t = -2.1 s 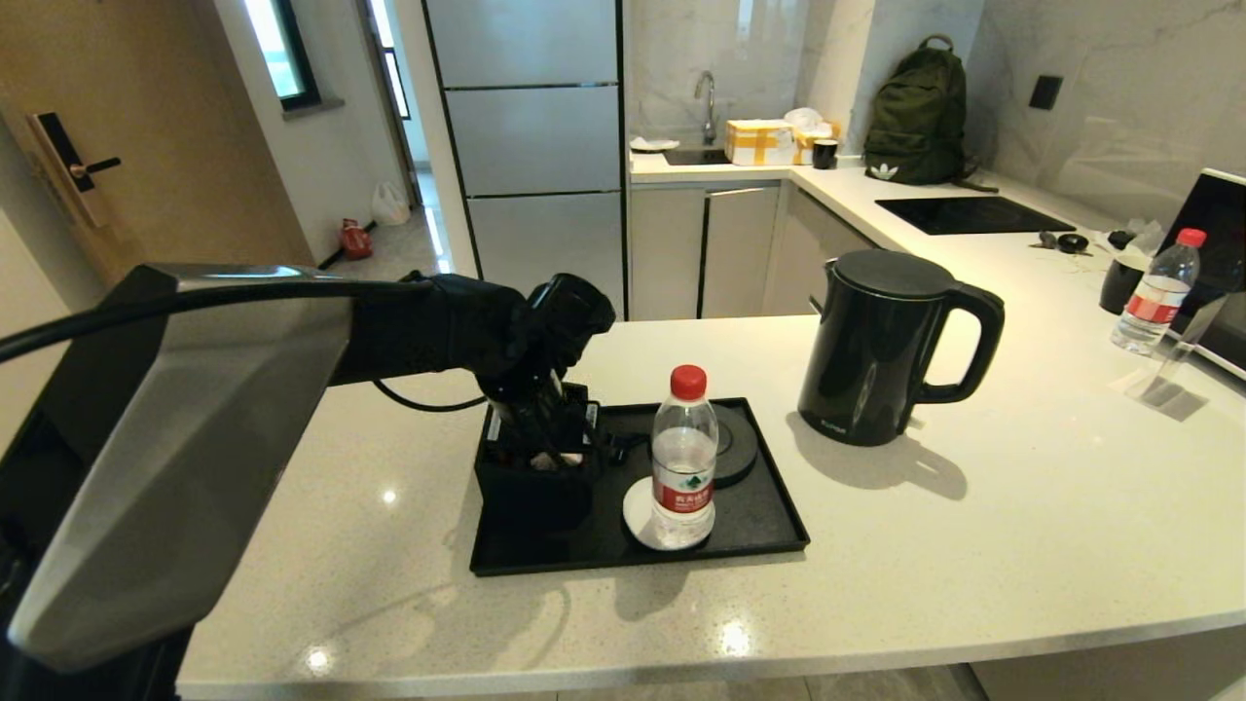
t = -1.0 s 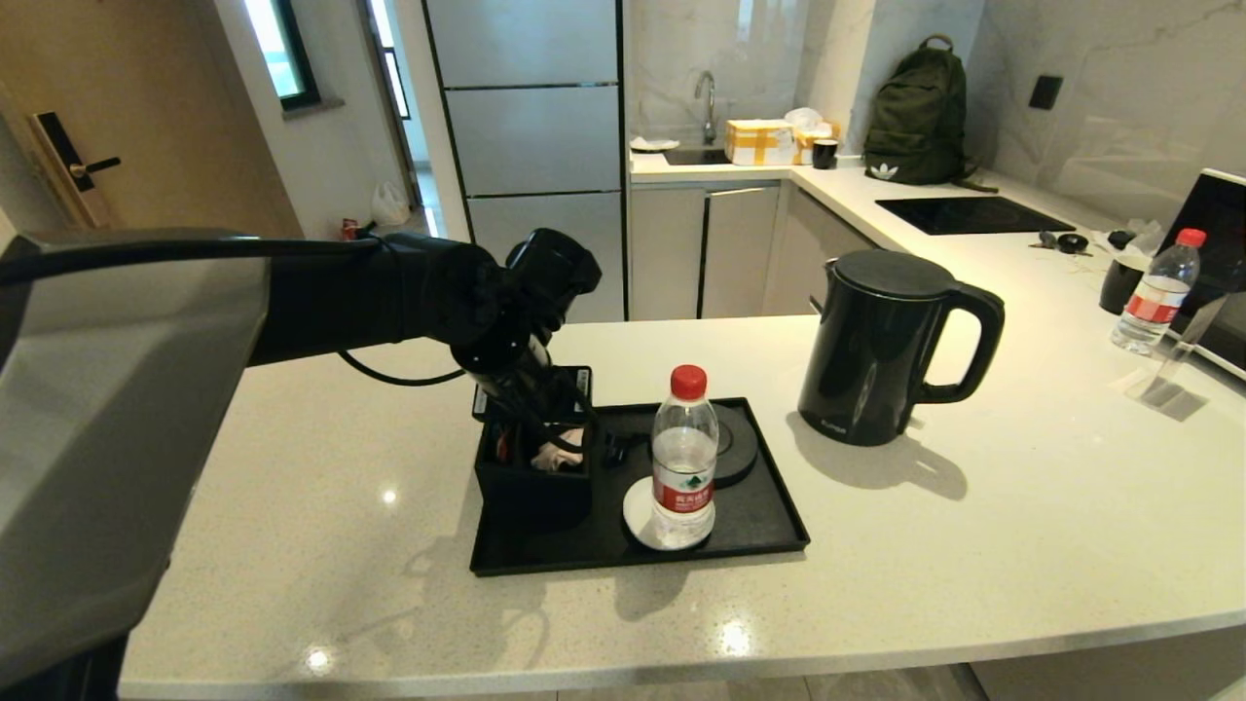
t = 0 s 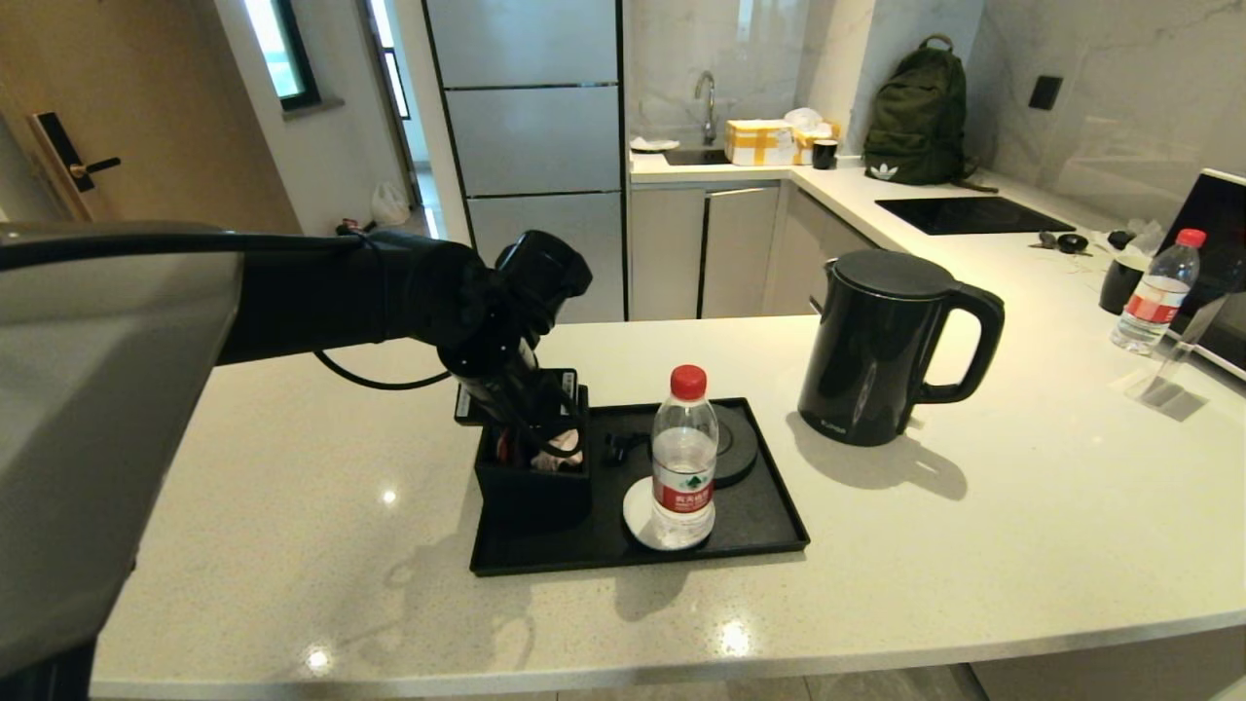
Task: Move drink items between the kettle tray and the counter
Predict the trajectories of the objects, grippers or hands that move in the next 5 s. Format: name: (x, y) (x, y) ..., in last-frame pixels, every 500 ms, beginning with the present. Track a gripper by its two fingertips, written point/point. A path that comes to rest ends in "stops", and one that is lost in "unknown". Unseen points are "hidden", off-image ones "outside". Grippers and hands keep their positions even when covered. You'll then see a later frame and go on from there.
robot's left gripper: (529, 420)/(532, 420) (530, 436)/(533, 437) (537, 448)/(540, 449) (522, 449)/(577, 463) (504, 440)/(579, 461) (499, 423)/(579, 448) (501, 406)/(583, 439) (505, 405)/(581, 453) (505, 408)/(576, 462) stops

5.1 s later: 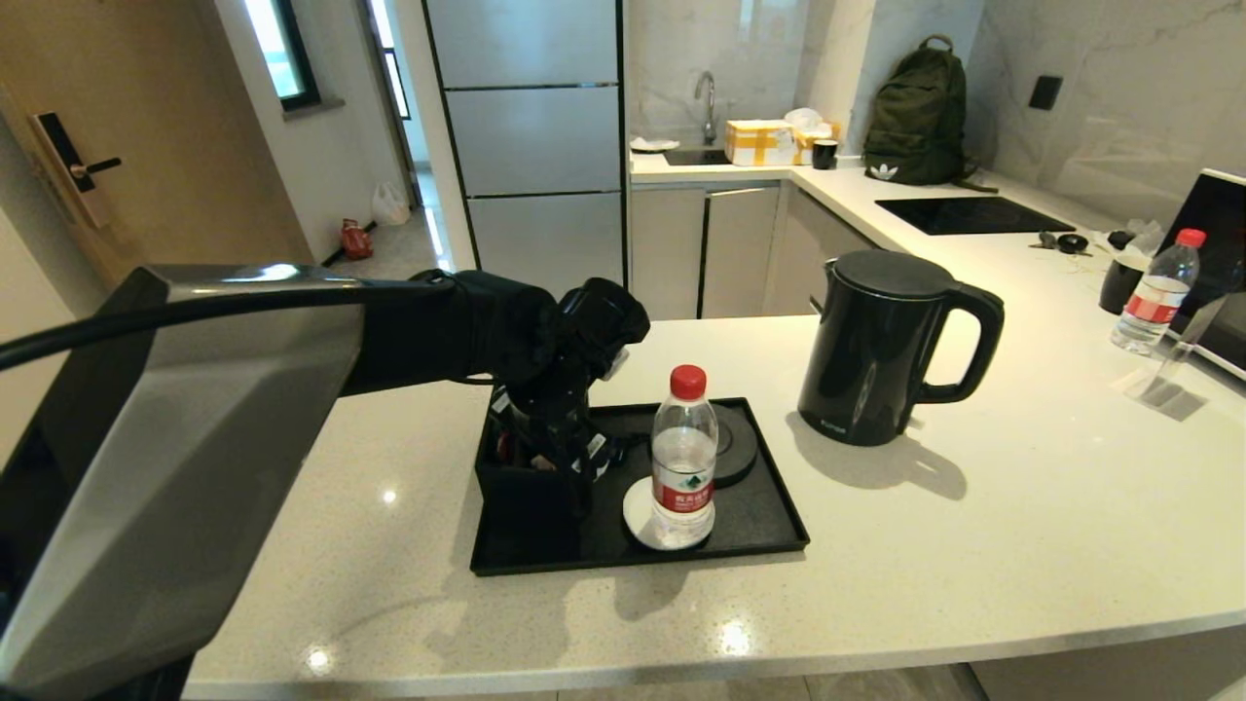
robot's left gripper: (512, 415)/(581, 471) (516, 416)/(585, 470) (518, 398)/(587, 450) (505, 395)/(574, 447) (499, 400)/(569, 452) (505, 405)/(573, 458) (503, 404)/(572, 457) (509, 404)/(578, 459) (513, 413)/(580, 469) stops

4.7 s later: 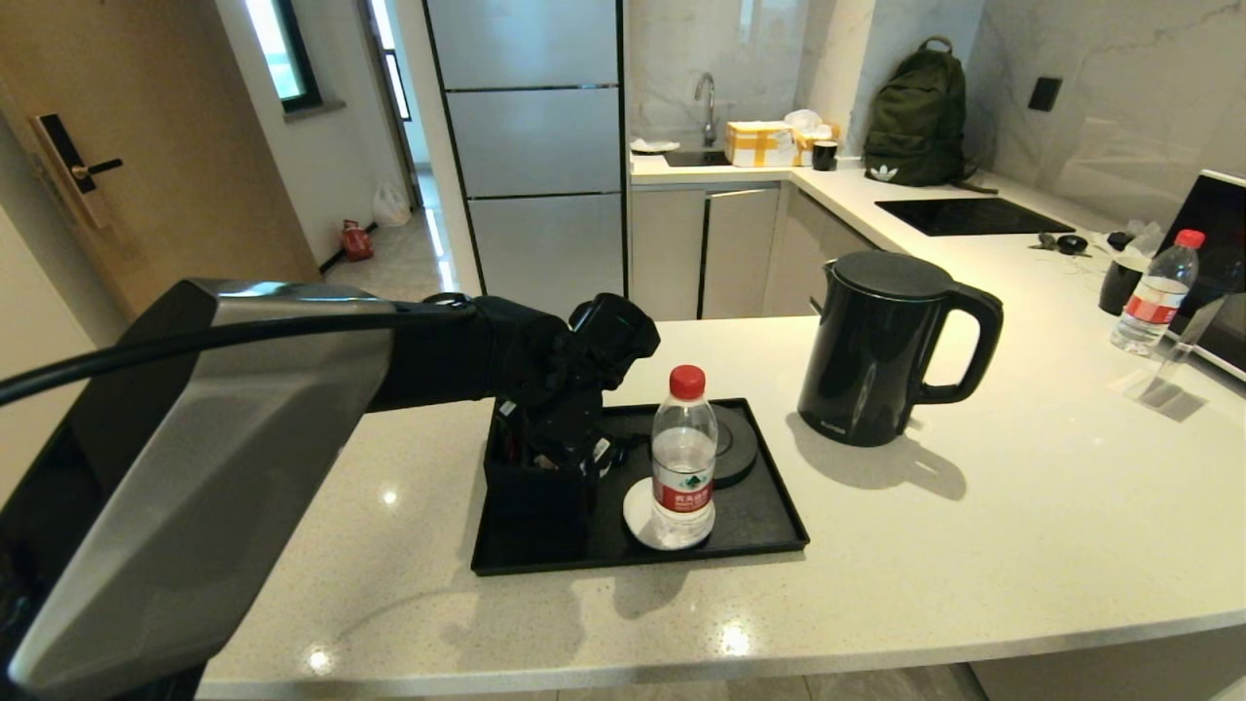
pink and black tea packet: (551, 465) (551, 465) (551, 465) (551, 465) (551, 465) hidden hidden hidden hidden (280, 427) (297, 463)
robot's left gripper: (516, 416)/(582, 472) (511, 414)/(579, 469) (511, 414)/(578, 470) (510, 419)/(575, 477) (510, 421)/(569, 474) (537, 450)/(538, 452) (539, 442)/(542, 444) (529, 310)/(532, 312) (329, 292)/(334, 292) (273, 426)/(279, 425) (309, 498)/(314, 497)

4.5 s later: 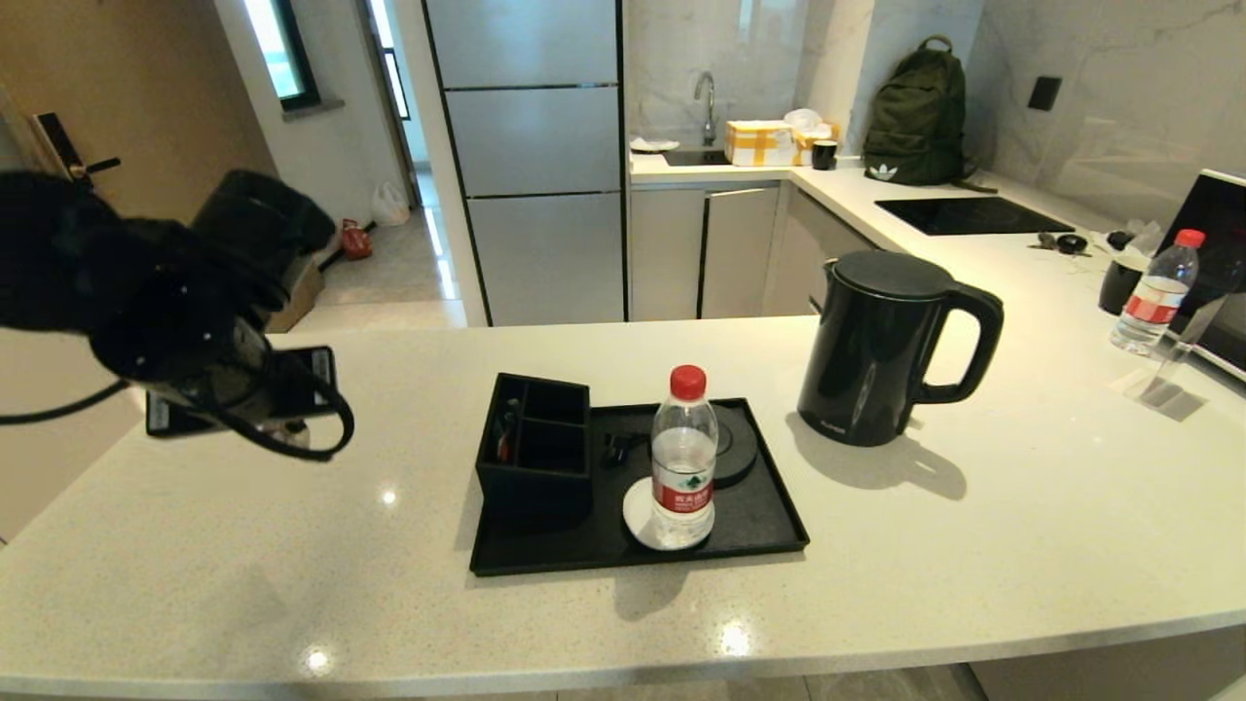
pink and black tea packet: (278, 425) (296, 461) (313, 498) (329, 532) stops
robot's left gripper: (270, 411)/(276, 411) (307, 498)/(311, 497) (317, 488)/(355, 482) (283, 474)/(367, 459) (91, 431)/(209, 405) outside outside outside outside outside outside

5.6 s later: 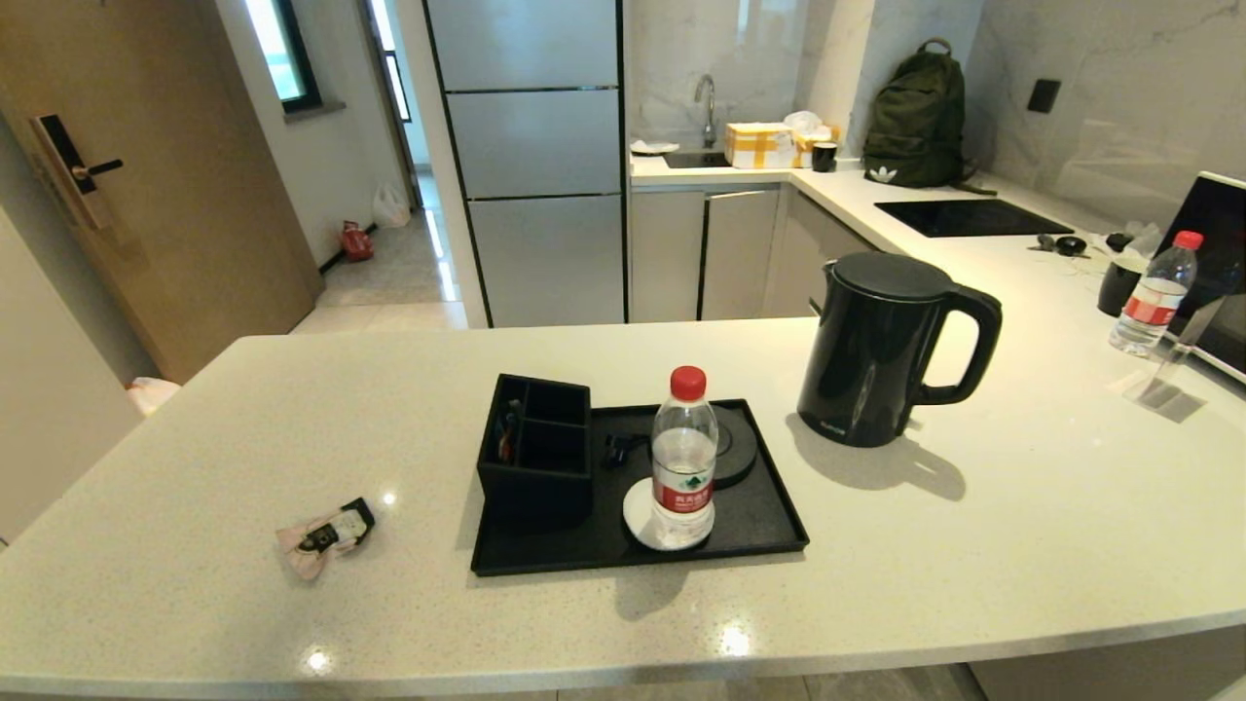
robot's right gripper: outside outside (1206, 485)/(1209, 485) (1013, 441)/(1016, 442) (976, 429)/(979, 429) (960, 411)/(986, 417) (931, 388)/(1001, 404) (949, 364)/(1037, 383) (959, 358)/(1054, 379) (959, 368)/(1026, 381) (975, 376)/(996, 380)

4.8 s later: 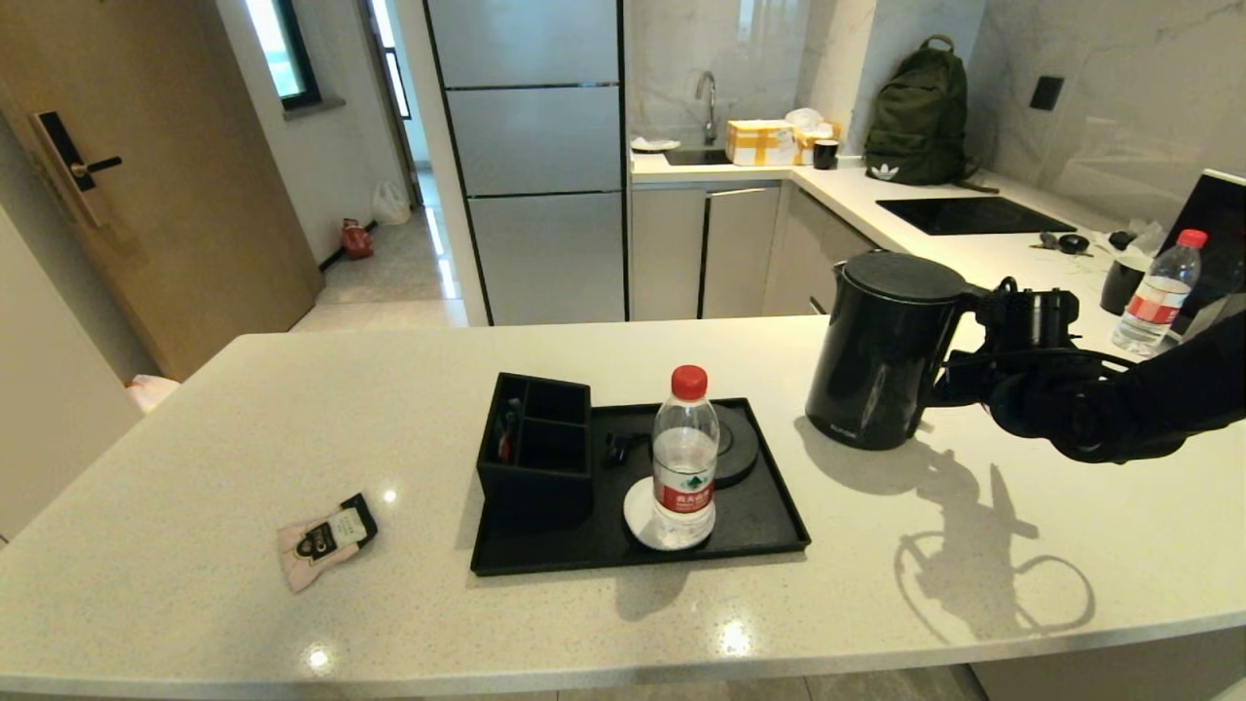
black electric kettle: (894, 349) (897, 350) (873, 327) (834, 322) (792, 343) (755, 354) (718, 354) (705, 354) (708, 353) stops
robot's right gripper: (970, 373)/(1006, 380) (973, 377)/(993, 381) (953, 328)/(975, 333) (912, 310)/(932, 315) (844, 320)/(862, 322) (828, 331)/(844, 332) (775, 324)/(792, 323) (755, 331)/(770, 331) (757, 335)/(772, 334) (766, 328)/(781, 327) (771, 326)/(786, 325)

